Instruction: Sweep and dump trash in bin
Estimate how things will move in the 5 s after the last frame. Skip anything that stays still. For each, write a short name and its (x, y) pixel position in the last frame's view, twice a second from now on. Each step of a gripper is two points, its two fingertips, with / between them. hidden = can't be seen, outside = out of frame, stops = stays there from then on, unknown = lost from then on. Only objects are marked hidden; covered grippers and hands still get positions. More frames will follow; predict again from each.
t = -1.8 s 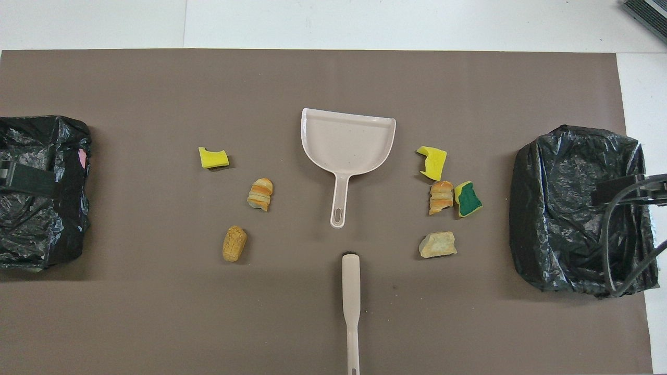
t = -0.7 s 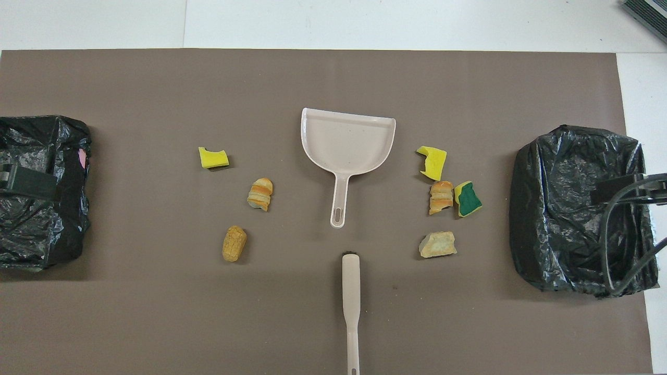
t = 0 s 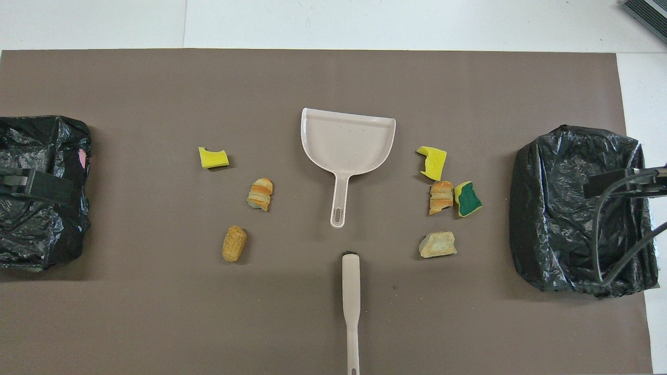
beige dustpan: (347, 150) (347, 150) (347, 150) (347, 150) (347, 150) (347, 150) (346, 149) (349, 142) (362, 135) (381, 142) (389, 162)
robot's left gripper: (68, 197)/(1, 192) (92, 212)/(27, 203) (162, 246)/(104, 231) (251, 281)/(201, 267) (298, 303)/(252, 294) (336, 323)/(294, 317) (360, 335)/(318, 329) (367, 341)/(328, 335) (366, 347)/(336, 342) (365, 345)/(340, 341) (362, 347)/(342, 343)
robot's right gripper: (646, 188)/(587, 189) (541, 162)/(488, 162) (452, 154)/(409, 148) (399, 173)/(359, 168) (370, 187)/(332, 182) (356, 192)/(318, 189) (346, 197)/(326, 195) (353, 188)/(340, 188) (394, 170)/(382, 175) (433, 170)/(425, 180) (455, 166)/(452, 179)

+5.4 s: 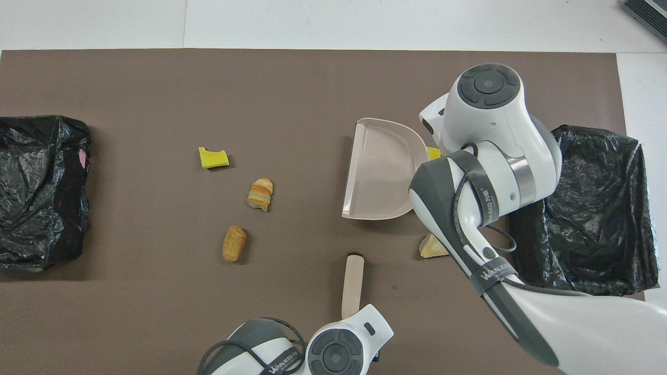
beige dustpan: (394, 172) (380, 186) (363, 198) (342, 211) (325, 219) (317, 221) stops
beige hand brush: (349, 312) (309, 292) (247, 255) (192, 214) (159, 171) (174, 167) (209, 196) (235, 226) (231, 246) (200, 277) (192, 292)
small yellow sponge piece: (214, 158) (214, 158) (214, 158) (214, 158) (214, 158) (222, 163) (254, 183) (281, 206) (276, 215) (236, 229) (227, 236)
striped croissant piece: (261, 194) (261, 194) (261, 194) (261, 194) (261, 194) (261, 195) (268, 200) (298, 219) (309, 224) stops
robot's left gripper: (354, 347)/(343, 345) (315, 321)/(304, 319) (238, 277)/(226, 274) (181, 244)/(171, 241) (143, 193)/(134, 189) (154, 191)/(146, 185) (190, 221)/(183, 214) (229, 252)/(220, 245) (219, 272)/(208, 267) (195, 308)/(183, 306) (193, 324)/(180, 325)
robot's right gripper: (454, 170)/(453, 183) (442, 180)/(441, 193) (416, 195)/(415, 208) (394, 211)/(391, 224) (377, 218)/(375, 231) (370, 220)/(368, 233) stops

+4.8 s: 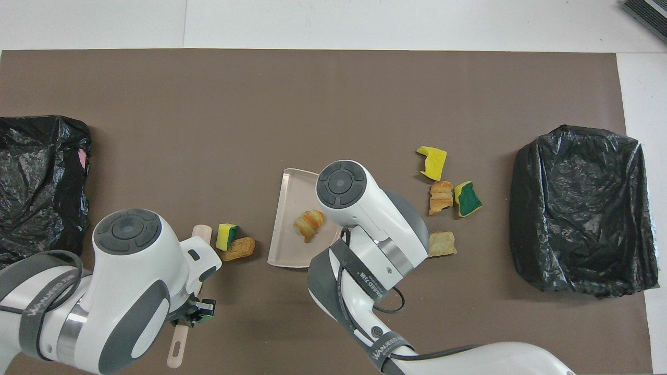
beige dustpan: (316, 221) (315, 223) (314, 227) (314, 227) (314, 227) (314, 227) (314, 227) (314, 227) (314, 227) (323, 220) (357, 196)
beige hand brush: (190, 293) (196, 291) (224, 265) (255, 258) (276, 255) (289, 254) (292, 260) (282, 271) (272, 295) (279, 324) (306, 349)
small yellow sponge piece: (227, 236) (227, 236) (231, 230) (265, 212) (282, 203) (287, 202) (289, 201) (289, 203) (287, 204) (295, 197) (330, 172)
striped croissant piece: (308, 224) (308, 226) (308, 230) (319, 228) (324, 225) (325, 221) (325, 219) (324, 219) (324, 219) (333, 213) (368, 190)
brown oval nugget: (239, 249) (239, 249) (250, 244) (280, 235) hidden hidden hidden hidden (296, 226) (305, 219) (339, 195)
robot's left gripper: (191, 320)/(178, 319) (206, 315)/(194, 318) (241, 287)/(230, 291) (266, 280)/(255, 283) (299, 274)/(288, 275) (301, 275)/(290, 275) (306, 281)/(295, 281) (299, 290)/(287, 290) (275, 324)/(262, 324) (287, 364)/(274, 365) outside
robot's right gripper: (370, 221)/(368, 234) (369, 221)/(368, 234) (369, 221)/(368, 234) (369, 221)/(369, 234) (369, 221)/(369, 234) (369, 221)/(369, 234) (369, 221)/(369, 234) (369, 221)/(369, 234) (369, 221)/(369, 234) (372, 218)/(372, 231) (419, 195)/(418, 209)

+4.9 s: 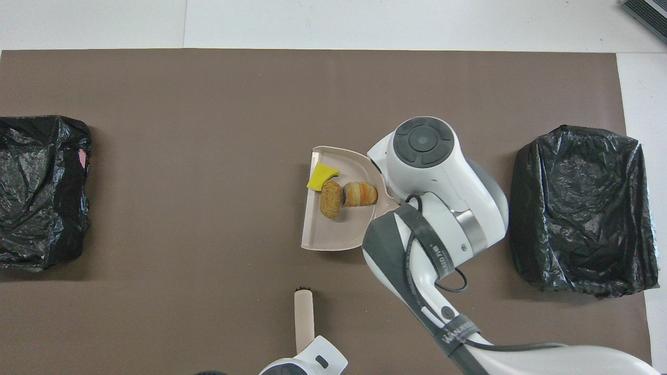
beige dustpan: (349, 200) (414, 168) (496, 152) (593, 171) (644, 189) (648, 197) (656, 195) (660, 193) (665, 186) (663, 176) (603, 158)
small yellow sponge piece: (322, 176) (384, 142) (468, 122) (562, 144) (609, 168) (613, 178) (611, 179) (598, 174) (585, 170) (584, 171) hidden
striped croissant piece: (361, 194) (422, 165) (503, 151) (599, 170) (651, 184) (653, 191) (652, 189) (622, 192) (587, 210) (582, 216) (582, 216)
brown oval nugget: (331, 199) (392, 167) (475, 149) (574, 170) (623, 189) (625, 200) (625, 201) (587, 203) (558, 212) stops
robot's left gripper: outside outside outside outside outside (328, 353)/(287, 348) (285, 297)/(239, 293) (225, 225)/(172, 225) (122, 199)/(63, 198) (71, 201)/(7, 196) (57, 203)/outside
robot's right gripper: (411, 198)/(410, 212) (481, 174)/(479, 188) (567, 165)/(565, 180) outside outside outside outside outside outside outside outside

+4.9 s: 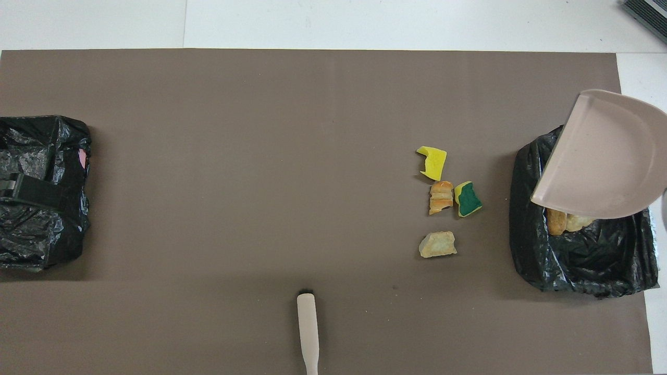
beige dustpan: (616, 160) (512, 145) (423, 140) (371, 151) (320, 157) (306, 162) stops
robot's left gripper: (57, 203)/outside (47, 202)/outside (48, 202)/outside (51, 202)/outside (51, 202)/outside (51, 202)/outside (50, 201)/outside (60, 184)/outside (154, 168)/(102, 161) (250, 173)/(205, 169) (306, 183)/(265, 183)
robot's right gripper: outside (576, 191)/(562, 203) (465, 193)/(450, 200) (393, 205)/(378, 207) (325, 205)/(312, 206) (309, 208)/(295, 208) (311, 209)/(290, 208) (324, 209)/(282, 208) (359, 252)/(311, 254) (362, 326)/(313, 333) (353, 371)/outside

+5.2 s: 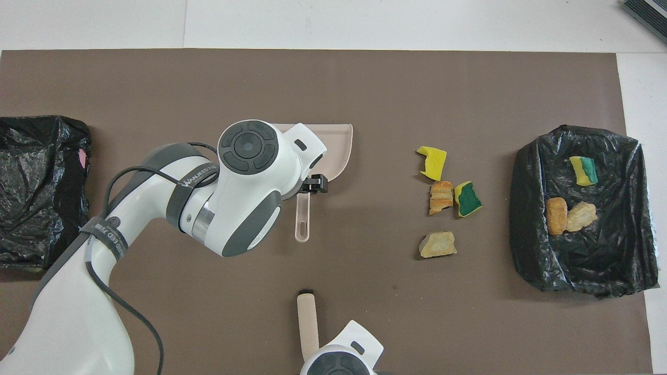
beige dustpan: (304, 164) (304, 164) (304, 164) (303, 164) (298, 157) (297, 158) (294, 172) (304, 202) (316, 223) (320, 231) (319, 234)
beige hand brush: (310, 350) (310, 350) (310, 350) (311, 349) (329, 345) (387, 315) (452, 271) (481, 249) (478, 246) (441, 260) (383, 280)
striped croissant piece: (441, 197) (441, 197) (441, 197) (441, 197) (441, 197) (441, 197) (441, 197) (441, 197) (440, 197) (406, 204) (353, 214)
green and yellow sponge piece: (468, 199) (468, 199) (468, 199) (468, 199) (468, 199) (468, 199) (468, 199) (468, 199) (465, 199) (435, 211) (382, 229)
pale bread chunk: (438, 245) (438, 245) (438, 245) (438, 245) (438, 245) (438, 245) (438, 245) (438, 245) (438, 245) (417, 253) (371, 271)
robot's left gripper: (313, 187)/(273, 187) (320, 193)/(282, 193) (317, 193)/(285, 193) (308, 195)/(295, 195) (289, 193)/(276, 190) (272, 192)/(262, 183) (255, 193)/(249, 181) (267, 223)/(262, 210) (281, 242)/(278, 228) (282, 248)/(279, 235) (279, 252)/(277, 239)
robot's right gripper: outside outside outside outside outside (393, 369)/(380, 369) (466, 307)/(453, 308) (505, 278)/(493, 281) (504, 270)/(493, 273) (461, 289)/(450, 292) (394, 315)/(384, 318)

